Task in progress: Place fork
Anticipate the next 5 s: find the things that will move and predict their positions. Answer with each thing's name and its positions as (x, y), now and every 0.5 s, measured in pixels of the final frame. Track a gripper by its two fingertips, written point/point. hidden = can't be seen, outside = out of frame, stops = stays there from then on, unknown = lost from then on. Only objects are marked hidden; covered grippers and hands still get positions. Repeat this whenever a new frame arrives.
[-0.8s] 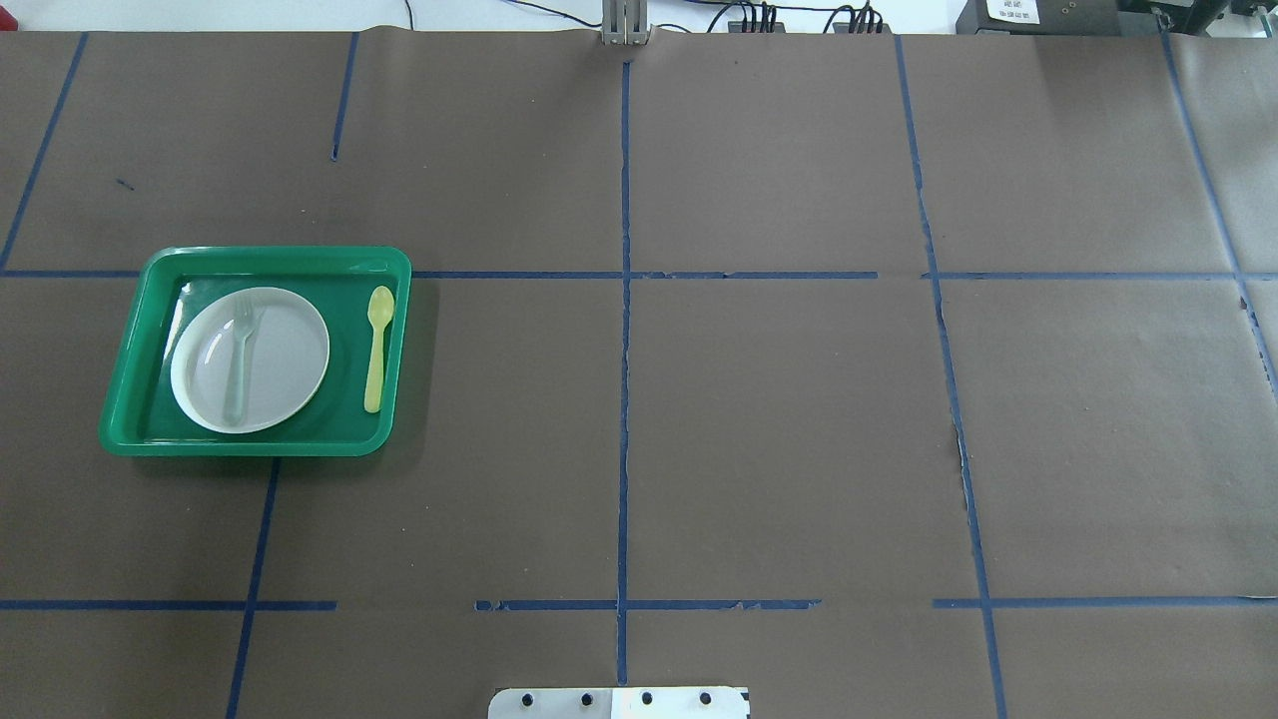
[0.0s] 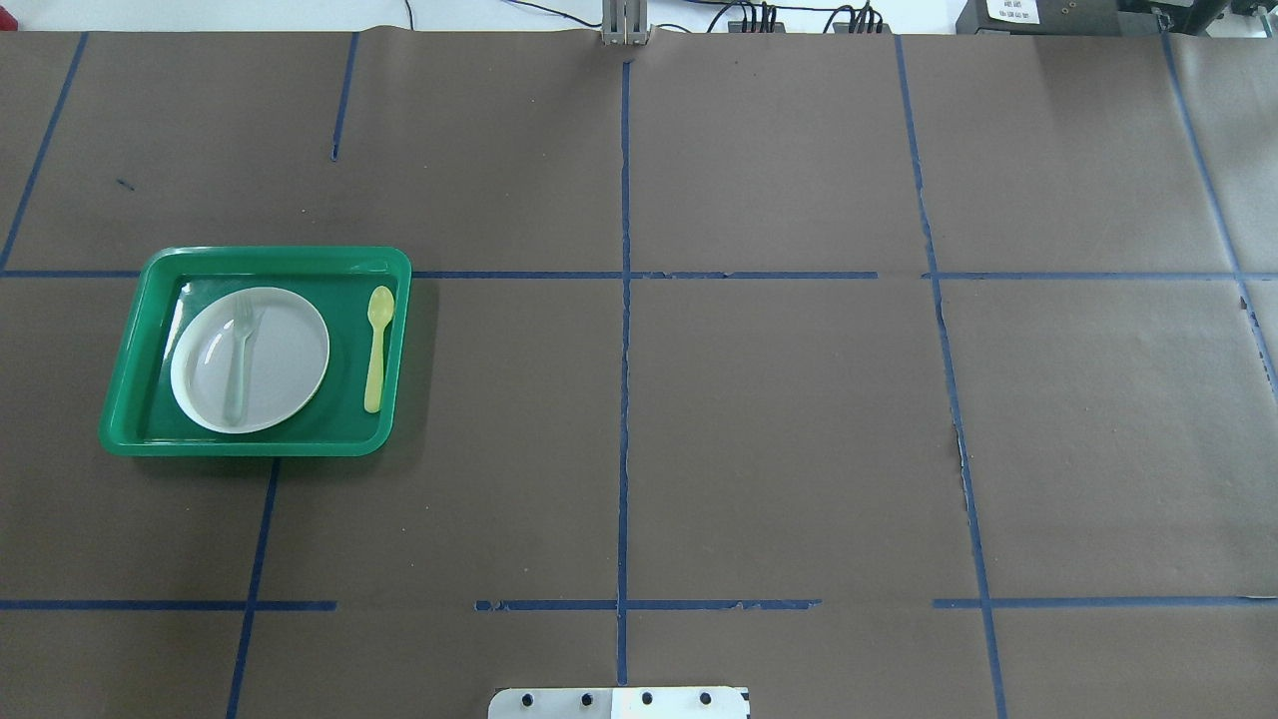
robot's left gripper: outside outside (2, 291)/(78, 302) (119, 335)/(192, 337) (173, 357)/(245, 357) (190, 371)/(260, 372) (204, 375)/(262, 375) (212, 380)/(257, 379) (214, 382)/(254, 381) (232, 381)/(247, 381) (226, 370)/(241, 370)

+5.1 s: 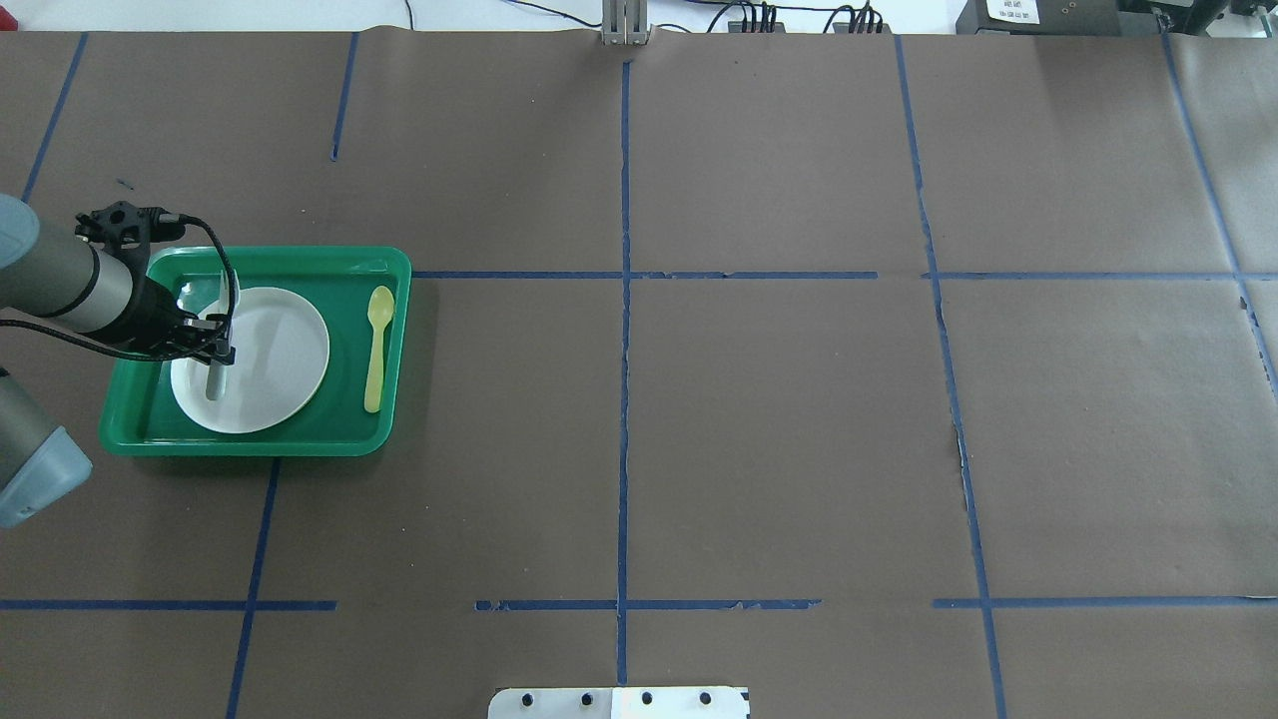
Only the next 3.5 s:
pale green plastic fork: (220, 336) (160, 330) (149, 342) (163, 349) stops
robot's left gripper: (214, 360)/(230, 359) (147, 353)/(162, 354) (135, 365)/(151, 365) (114, 361)/(165, 363) (35, 340)/(111, 340) outside outside outside

